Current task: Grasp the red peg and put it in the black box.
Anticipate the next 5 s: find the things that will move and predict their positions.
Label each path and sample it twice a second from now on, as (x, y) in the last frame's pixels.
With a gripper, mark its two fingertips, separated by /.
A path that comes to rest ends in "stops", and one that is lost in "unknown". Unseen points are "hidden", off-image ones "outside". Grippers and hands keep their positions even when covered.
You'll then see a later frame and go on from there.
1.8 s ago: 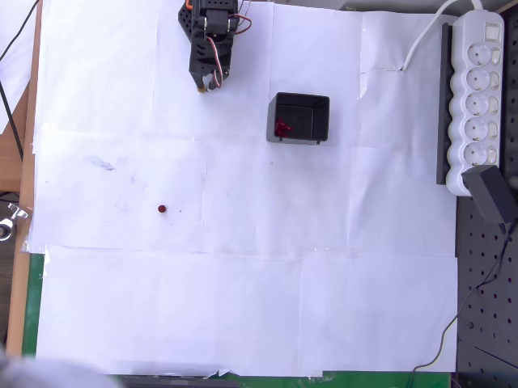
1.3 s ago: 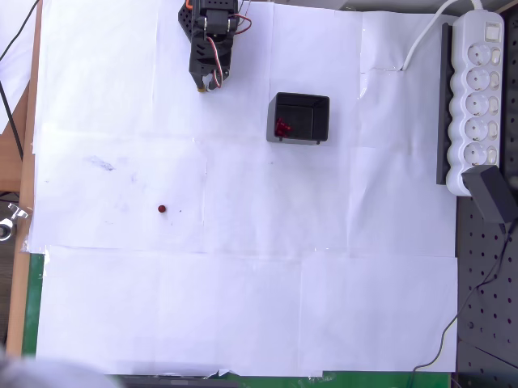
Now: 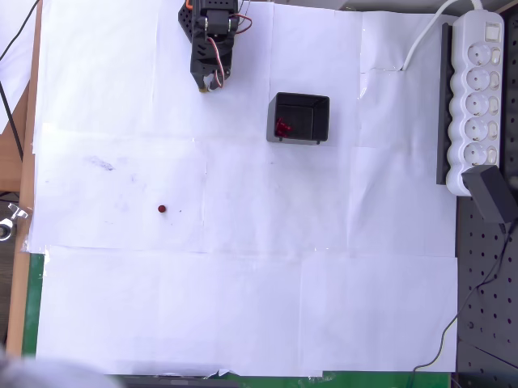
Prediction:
black robot gripper: (203, 91)/(210, 90) (200, 102)/(206, 101) (193, 128)/(199, 129) (184, 141)/(190, 142) (175, 150)/(181, 150) (165, 166)/(179, 172) (157, 177)/(184, 186) (153, 189)/(184, 198) (147, 197)/(182, 207) (148, 202)/(184, 211) (152, 206)/(189, 214)

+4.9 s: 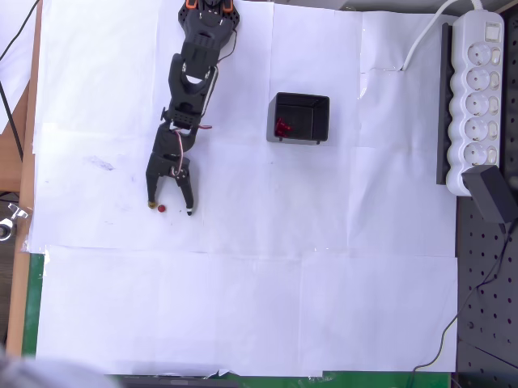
red peg: (162, 209) (162, 209) (162, 209) (159, 208) hidden hidden hidden hidden hidden (280, 129) (280, 129)
black robot gripper: (152, 206)/(189, 214) (152, 207)/(189, 215) (152, 208)/(177, 215) (152, 208)/(165, 213) (180, 186)/(190, 188) (227, 149)/(237, 149) (274, 112)/(284, 109) (280, 116)/(289, 113) (285, 120)/(294, 116) (291, 124)/(299, 120) (213, 119)/(220, 119)

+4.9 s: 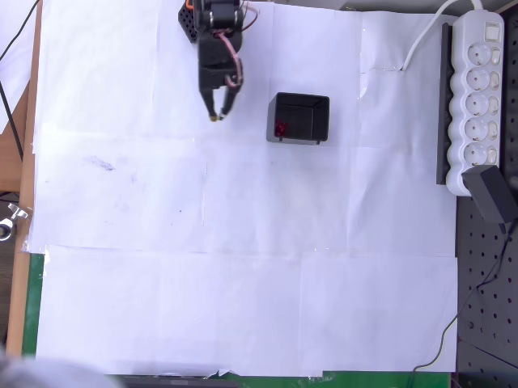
black robot gripper: (214, 120)/(221, 119) (209, 118)/(216, 117) (206, 93)/(212, 91) stops

